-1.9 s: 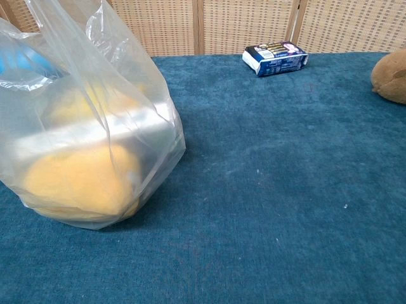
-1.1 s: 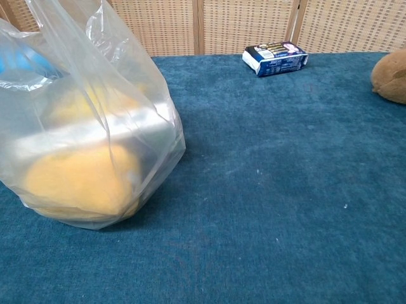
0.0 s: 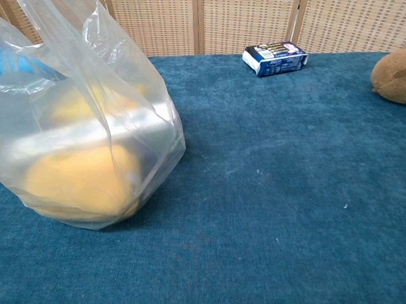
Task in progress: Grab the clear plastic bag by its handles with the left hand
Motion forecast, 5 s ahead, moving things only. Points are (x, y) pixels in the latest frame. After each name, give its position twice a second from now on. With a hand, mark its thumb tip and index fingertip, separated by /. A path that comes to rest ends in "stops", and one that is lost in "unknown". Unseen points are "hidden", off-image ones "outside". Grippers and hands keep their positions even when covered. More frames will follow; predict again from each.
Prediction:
clear plastic bag with groceries: (84, 118) (85, 117) (85, 118) (83, 118) (84, 116) (84, 119) (84, 117) (86, 115) (85, 118) (86, 118) (97, 116)
black five-fingered robot hand: outside outside outside (0, 1)/(3, 18) (4, 7)/(8, 26) outside (5, 33)/(20, 48) (6, 21)/(20, 39) outside (6, 22)/(20, 42) (79, 1)/(91, 10)

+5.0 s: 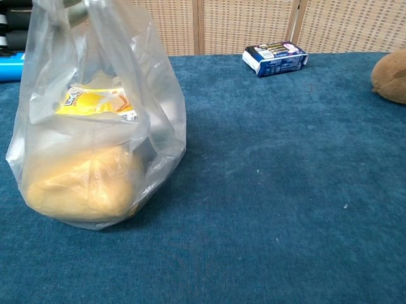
clear plastic bag with groceries: (97, 116) (93, 111) (88, 110) (86, 114) (85, 116) (85, 117) (92, 117) (99, 120) (110, 119) (120, 113) (126, 109)
black five-fingered robot hand: (79, 1)/(91, 10) outside outside (19, 1)/(22, 22) (13, 10)/(13, 31) (17, 8)/(23, 27) (74, 3)/(65, 27) (119, 12)/(104, 25) (146, 5)/(135, 20) (157, 1)/(149, 10) (159, 0)/(147, 1)

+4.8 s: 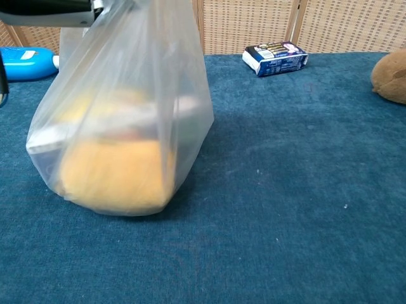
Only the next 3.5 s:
clear plastic bag with groceries: (124, 110) (128, 107) (124, 109) (116, 108) (109, 102) (123, 87) (138, 62) (129, 41)
black five-fingered robot hand: (160, 0)/(149, 2) (157, 0)/(142, 0) (143, 0)/(129, 2) outside outside outside outside outside

